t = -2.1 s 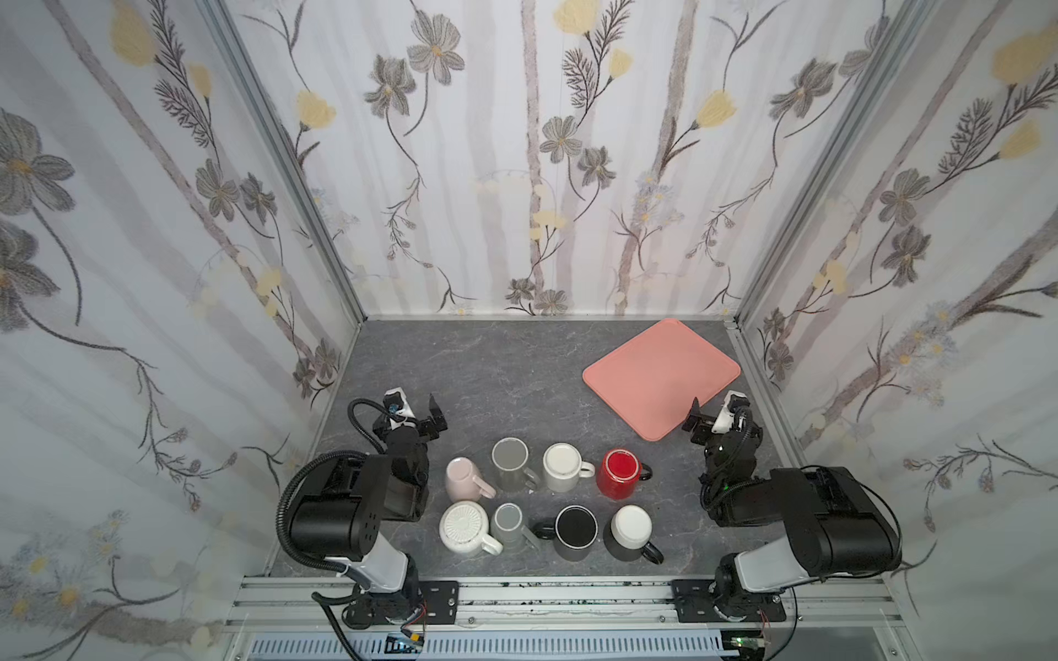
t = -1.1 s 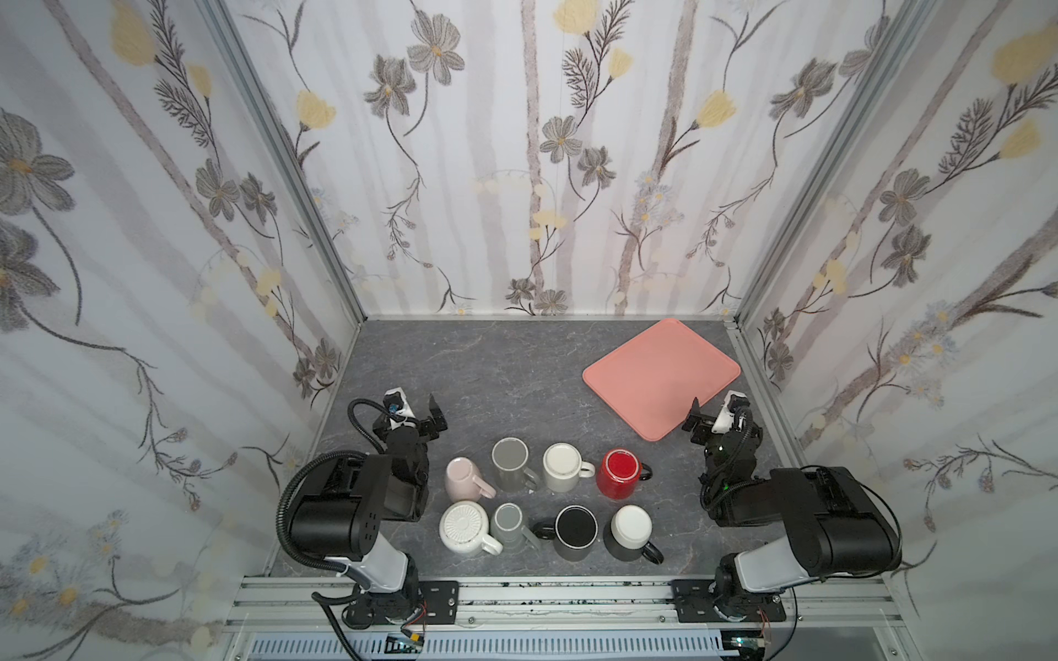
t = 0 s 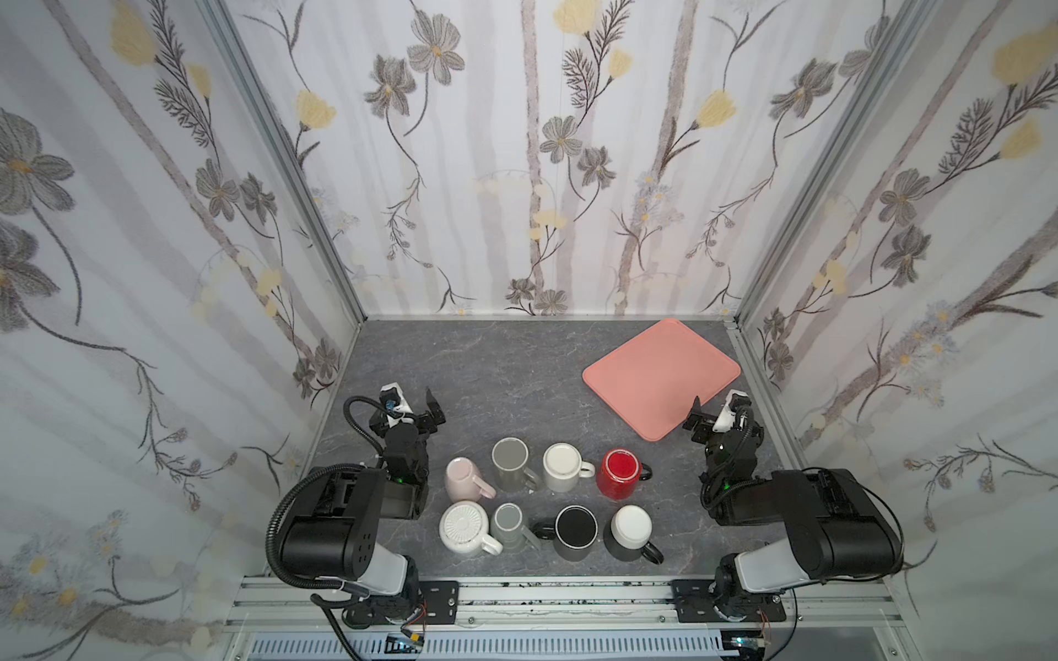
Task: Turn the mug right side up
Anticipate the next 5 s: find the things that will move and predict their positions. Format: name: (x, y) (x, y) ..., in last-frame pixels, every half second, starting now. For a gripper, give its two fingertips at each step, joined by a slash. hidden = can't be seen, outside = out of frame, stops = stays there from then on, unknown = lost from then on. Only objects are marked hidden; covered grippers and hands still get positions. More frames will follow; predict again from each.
pink tray: (661, 378) (661, 378) (661, 378) (655, 380) (639, 383) (629, 385) (628, 385) (627, 385) (600, 382) (579, 373) (560, 381)
left gripper: (395, 388)/(428, 387) (384, 373)/(407, 365) (392, 371)/(400, 362) (401, 369)/(408, 366) (421, 372)/(427, 369) (435, 375)/(440, 372) (441, 378)/(446, 376) (446, 382)/(451, 380) stops
right gripper: (698, 395)/(731, 393) (697, 373)/(725, 366) (651, 391)/(666, 375) (595, 394)/(605, 380) (558, 382)/(569, 369) (559, 374)/(570, 361) (618, 370)/(628, 358) (677, 367)/(686, 355) (659, 379)/(666, 368) (638, 389)/(641, 379) (623, 401)/(626, 391)

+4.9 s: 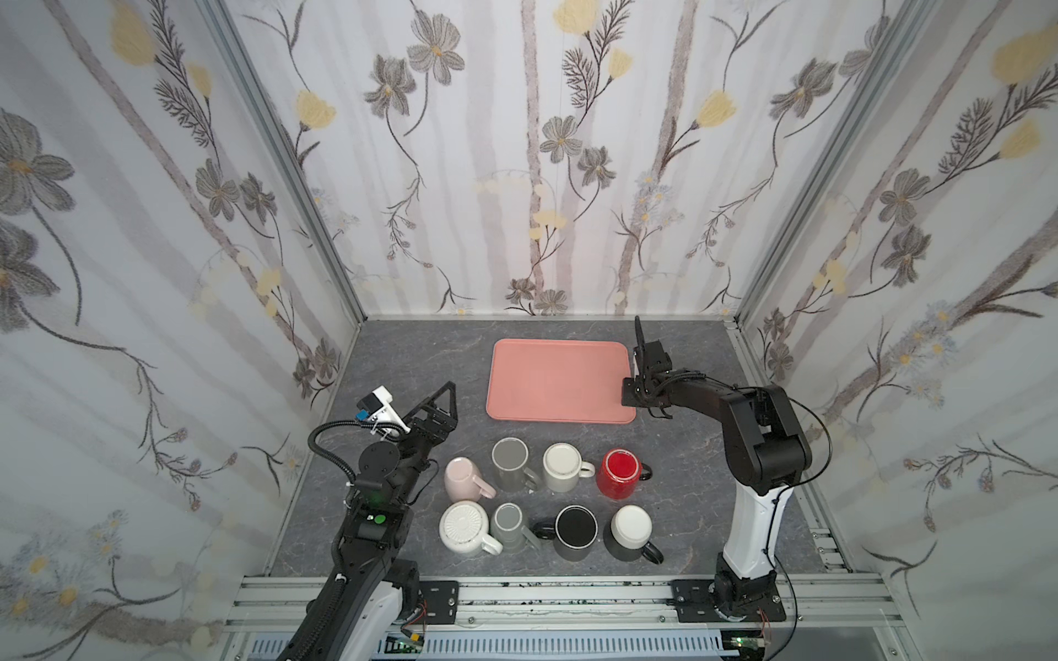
red mug: (622, 474) (622, 474) (622, 474) (622, 474) (622, 474) (622, 474) (622, 474) (620, 473) (615, 467) (609, 461) (606, 458)
right gripper: (623, 400)/(627, 390) (620, 403)/(623, 393) (622, 410)/(623, 398) (621, 409)/(623, 396) (622, 423)/(624, 406) (626, 461)/(626, 438) (622, 483)/(621, 460) (614, 491)/(615, 471) (619, 487)/(622, 469) stops

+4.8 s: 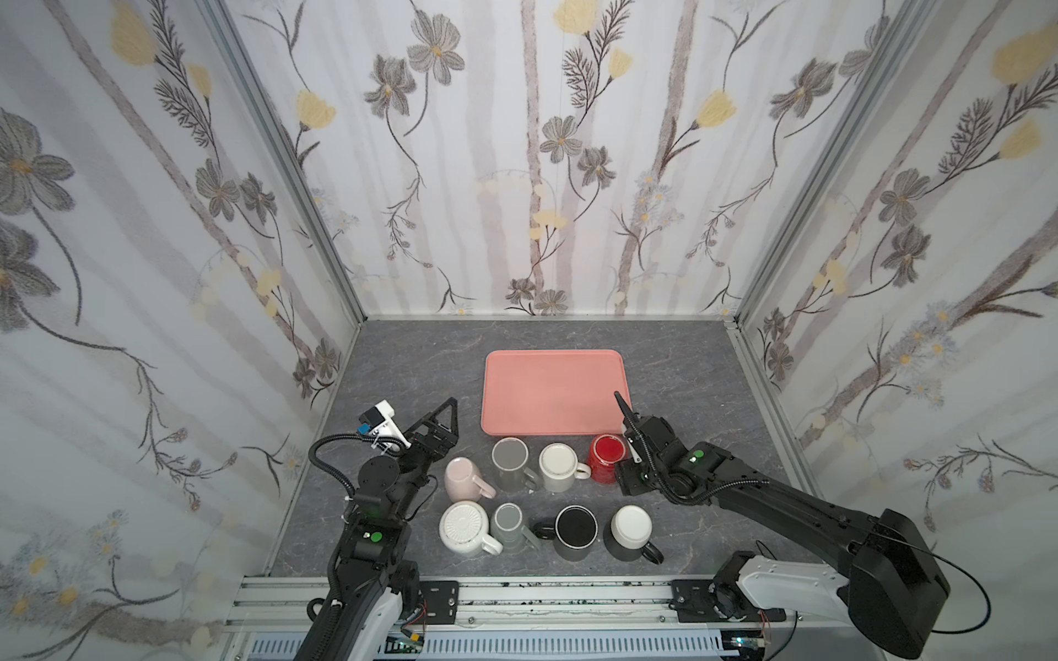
red mug: (608, 459) (603, 456) (601, 453) (601, 449) (606, 435) (574, 390) (522, 362) (490, 359) (487, 358) (494, 353) (501, 349)
left gripper: (451, 400)/(456, 398) (451, 400)/(456, 398) (452, 401)/(457, 399) (454, 400)/(459, 398) (459, 397)/(464, 396) (469, 397)/(475, 398) (477, 394)/(484, 399) (479, 392)/(486, 398) (482, 390)/(489, 395) (489, 383)/(496, 386) (496, 375)/(503, 377)
right gripper: (622, 481)/(627, 469) (615, 476)/(620, 469) (611, 474)/(616, 467) (609, 472)/(614, 465) (613, 460)/(618, 453) (583, 416)/(587, 409) (532, 390)/(536, 383) (500, 390)/(504, 382) (508, 392)/(513, 384) (542, 392)/(552, 384) (575, 392)/(590, 385)

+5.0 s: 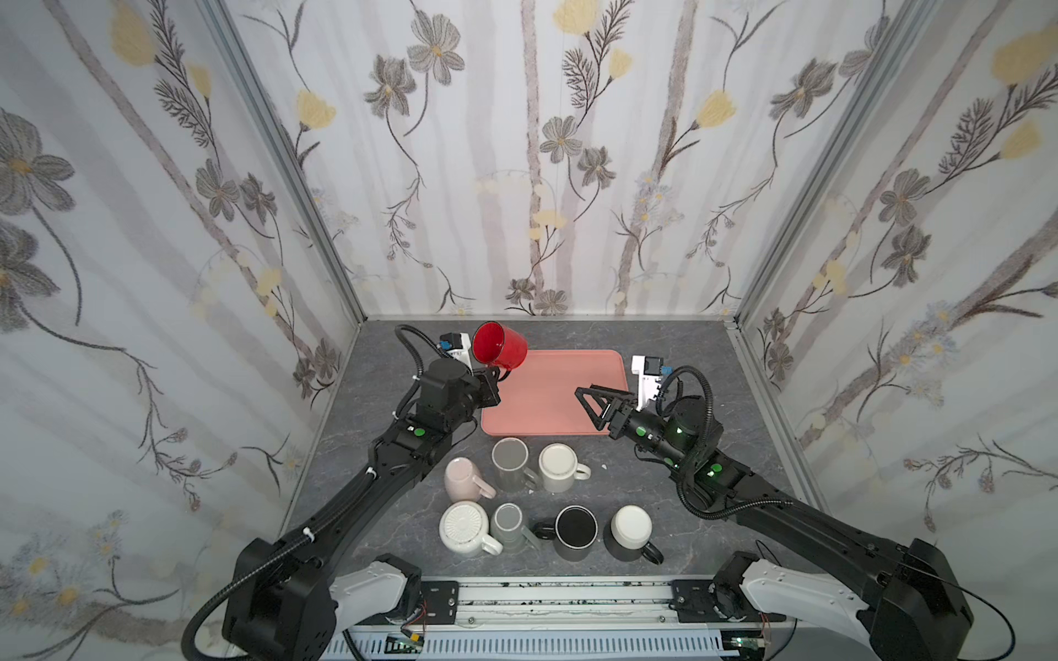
left gripper: (496, 375)/(503, 377) (499, 371)/(506, 373) (501, 369)/(508, 370) (500, 369)/(508, 370) (497, 362)/(511, 363) (485, 359)/(508, 351) (482, 382)/(494, 375) (485, 389)/(492, 387) (487, 393)/(494, 391) stops
right gripper: (575, 392)/(590, 385) (595, 396)/(613, 391) (609, 398)/(629, 395) (612, 398)/(632, 395) (610, 404)/(631, 401) (590, 439)/(608, 434) (564, 475)/(582, 463) (562, 481)/(580, 469) (567, 481)/(579, 472) (572, 480)/(580, 473) (576, 477)/(582, 471)

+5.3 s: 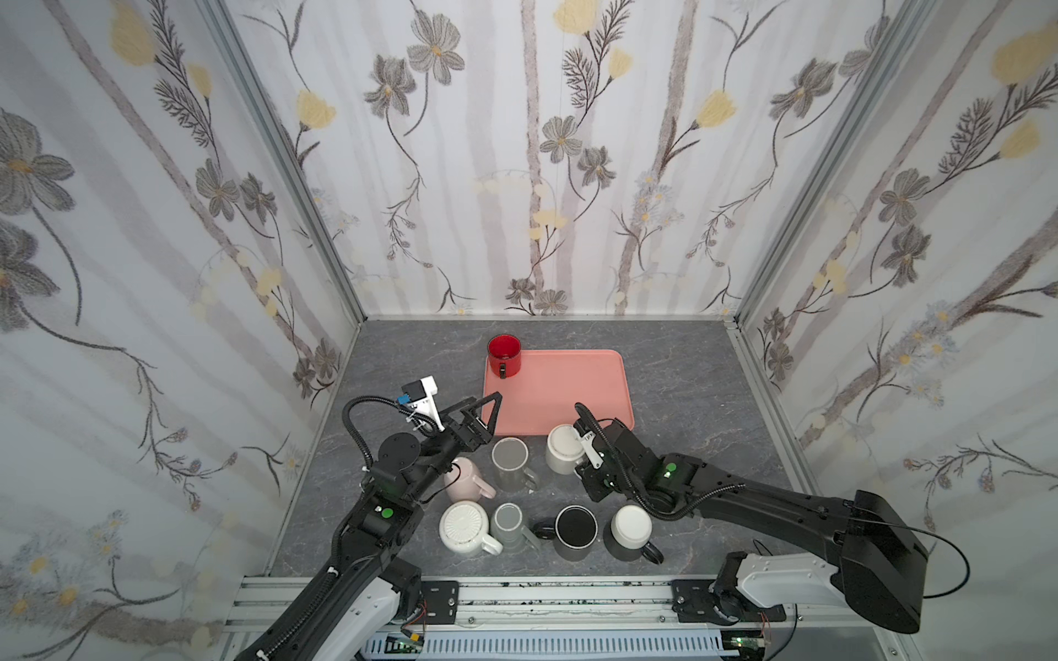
white mug with red interior: (567, 449) (561, 411) (539, 359) (524, 360) (516, 361) (528, 343) (546, 347) hidden hidden hidden hidden
left gripper: (494, 395)/(501, 393) (501, 395)/(508, 397) (511, 395)/(519, 402) (513, 393)/(519, 398) (515, 389)/(520, 393) (522, 368)/(528, 371) (539, 364)/(546, 366) (540, 367)/(547, 369) (537, 370)/(544, 372) (536, 370)/(546, 371) (533, 364)/(554, 366)
right gripper: (577, 471)/(584, 464) (568, 436)/(575, 429) (547, 390)/(552, 383) (535, 392)/(541, 385) (532, 396)/(540, 386) (568, 400)/(583, 385) (611, 401)/(636, 396) (630, 405)/(656, 402) stops

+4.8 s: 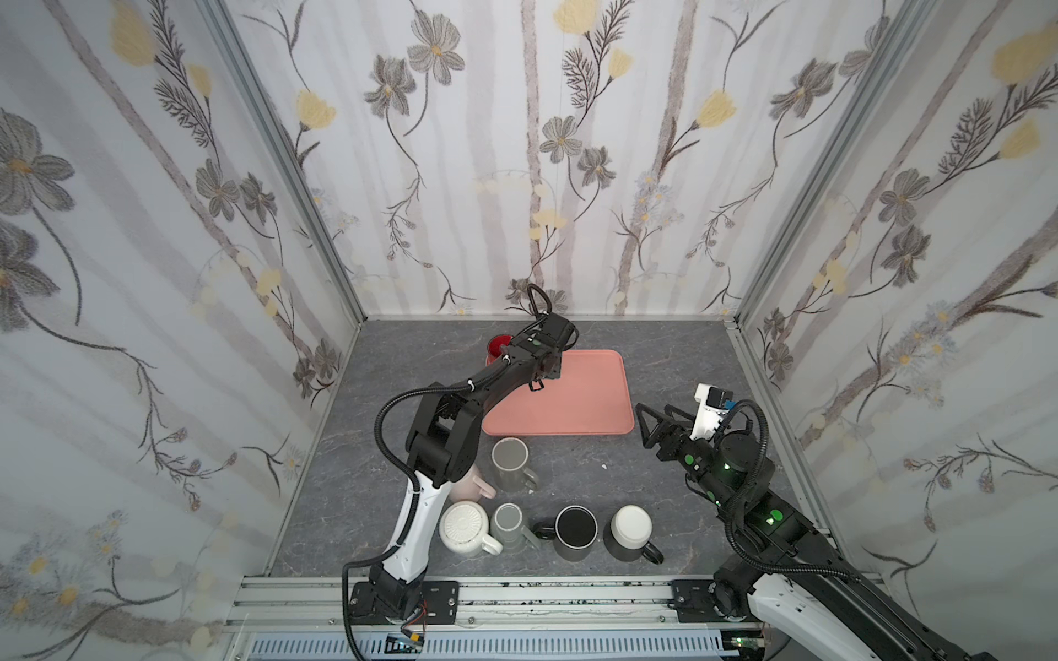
black mug with white base: (630, 534) (630, 534) (630, 534) (630, 534) (625, 521) (612, 490) (575, 456) stops
left gripper: (532, 369)/(550, 370) (534, 355)/(560, 357) (503, 386)/(541, 387) (494, 399)/(534, 399) (492, 400)/(531, 399) (489, 400)/(528, 398) (479, 400)/(521, 399) (477, 405)/(517, 403) stops
right gripper: (636, 405)/(665, 405) (617, 420)/(645, 416) (608, 463)/(635, 455) (608, 512)/(638, 502) (610, 516)/(639, 508) (599, 483)/(626, 477) (560, 447)/(586, 442) (556, 436)/(579, 429) (584, 463)/(585, 447) (583, 466)/(588, 453) (582, 469)/(590, 460)

